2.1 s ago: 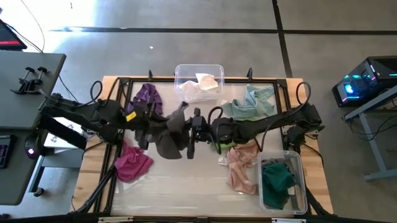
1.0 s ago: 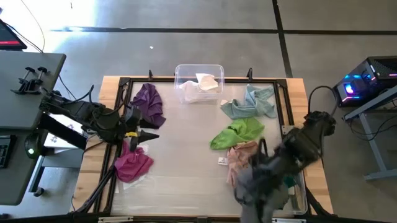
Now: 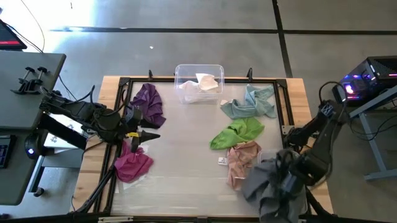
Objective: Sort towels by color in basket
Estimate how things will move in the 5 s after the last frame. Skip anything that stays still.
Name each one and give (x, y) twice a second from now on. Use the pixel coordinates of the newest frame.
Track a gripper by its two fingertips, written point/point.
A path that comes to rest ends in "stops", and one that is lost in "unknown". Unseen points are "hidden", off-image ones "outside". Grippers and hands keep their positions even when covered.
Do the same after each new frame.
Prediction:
dark gray towel: (272, 191) (274, 188) (275, 186) (276, 185) (277, 184) (277, 183) (277, 182) (274, 178) (273, 175) stops
robot's left gripper: (161, 127)/(160, 135) (162, 125)/(162, 133) (162, 125)/(162, 133) (162, 126)/(162, 134) (163, 124)/(162, 132) (163, 124)/(162, 132) (167, 126)/(166, 134) (173, 126)/(172, 135) (173, 106)/(173, 115) (174, 102)/(174, 111) (174, 134)/(170, 142)
robot's right gripper: (285, 176)/(286, 176) (280, 169)/(282, 167) (282, 175)/(291, 171) (276, 183)/(277, 183) (273, 172)/(274, 172) (280, 179)/(285, 177) (304, 184)/(305, 183) (287, 178)/(287, 178) (287, 174)/(289, 172) (276, 166)/(280, 161) (267, 184)/(268, 177)

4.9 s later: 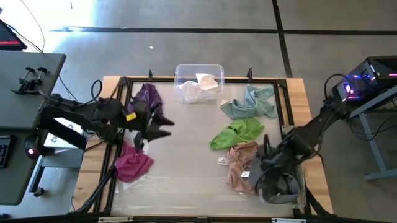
robot's left gripper: (175, 125)/(172, 134) (170, 145)/(166, 153) (170, 144)/(166, 153) (171, 141)/(168, 150) (171, 141)/(168, 150) (171, 140)/(168, 149) (172, 139)/(169, 148) (174, 127)/(171, 136) (173, 131)/(170, 140) (172, 134)/(168, 143) (173, 117)/(172, 126)
robot's right gripper: (268, 177)/(271, 171) (263, 186)/(263, 181) (285, 179)/(285, 179) (305, 175)/(305, 175) (303, 182)/(309, 180) (272, 172)/(275, 171) (272, 174)/(272, 174) (284, 179)/(284, 179) (286, 186)/(286, 186) (291, 180)/(291, 180) (273, 157)/(276, 155)

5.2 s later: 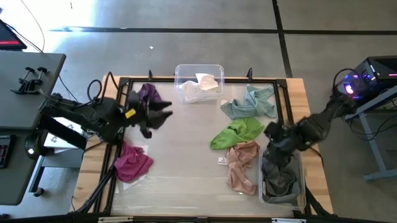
pale pink towel: (242, 167) (242, 167) (242, 167) (240, 168) (239, 168) (239, 168) (239, 169) (239, 170) (227, 160) (210, 147) (207, 145)
robot's left gripper: (173, 103)/(173, 112) (179, 100)/(180, 106) (194, 105)/(196, 112) (197, 99)/(199, 108) (197, 102)/(200, 110) (198, 108)/(200, 116) (196, 125)/(197, 132) (194, 129)/(196, 137) (191, 130)/(192, 138) (195, 132)/(195, 141) (213, 120)/(215, 134)
robot's right gripper: (268, 148)/(272, 143) (267, 149)/(267, 143) (262, 150)/(261, 148) (259, 155)/(258, 151) (259, 161)/(258, 154) (242, 151)/(243, 144) (221, 165)/(222, 157) (230, 163)/(233, 157) (220, 160)/(220, 159) (213, 139)/(213, 139) (214, 134)/(214, 134)

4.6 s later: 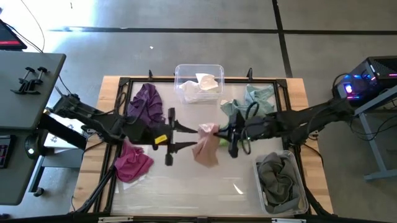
pale pink towel: (207, 145) (207, 145) (210, 135) (203, 101) (194, 60) (193, 65) (193, 70) (195, 74) (196, 79) (198, 82) (198, 82)
robot's left gripper: (199, 132)/(198, 141) (216, 123)/(217, 139) (218, 126)/(216, 139) (208, 98)/(208, 99) (195, 56)/(196, 57) (202, 67)/(204, 72) (194, 62)/(198, 66) (194, 64)/(200, 69) (173, 58)/(180, 66) (170, 59)/(177, 68) (169, 62)/(176, 70)
robot's right gripper: (214, 134)/(214, 134) (214, 136)/(214, 136) (211, 119)/(211, 119) (213, 89)/(214, 86) (223, 65)/(226, 64) (219, 65)/(223, 63) (216, 60)/(219, 57) (212, 65)/(214, 62) (205, 71)/(208, 69) (226, 68)/(229, 65) (249, 101)/(257, 97)

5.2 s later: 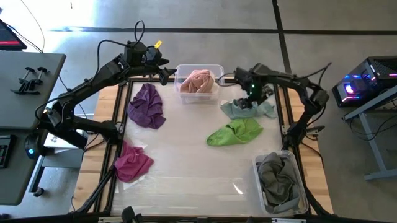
light blue towel: (251, 104) (249, 107) (263, 87) (230, 63) (203, 57) (198, 68) (198, 78) (200, 78) stops
robot's left gripper: (169, 62)/(176, 70) (170, 59)/(177, 67) (175, 62)/(181, 72) (179, 54)/(185, 66) (178, 60)/(184, 71) stops
robot's right gripper: (250, 109)/(258, 105) (251, 110)/(254, 109) (264, 81)/(264, 81) (244, 44)/(244, 44) (212, 18)/(212, 18) (220, 51)/(220, 51) (207, 78)/(207, 78) (208, 83)/(212, 81) (199, 66)/(203, 64) (204, 82)/(204, 82) (200, 67)/(203, 65)

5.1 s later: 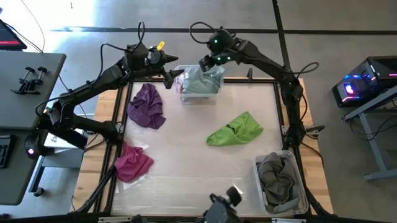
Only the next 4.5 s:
robot's right gripper: (203, 63)/(207, 61) (225, 71)/(229, 69) (221, 70)/(224, 69) (221, 71)/(222, 71) (212, 76)/(212, 76) (209, 82)/(209, 82) (217, 68)/(218, 67) (220, 73)/(224, 72) (219, 73)/(221, 72) (212, 73)/(212, 73)

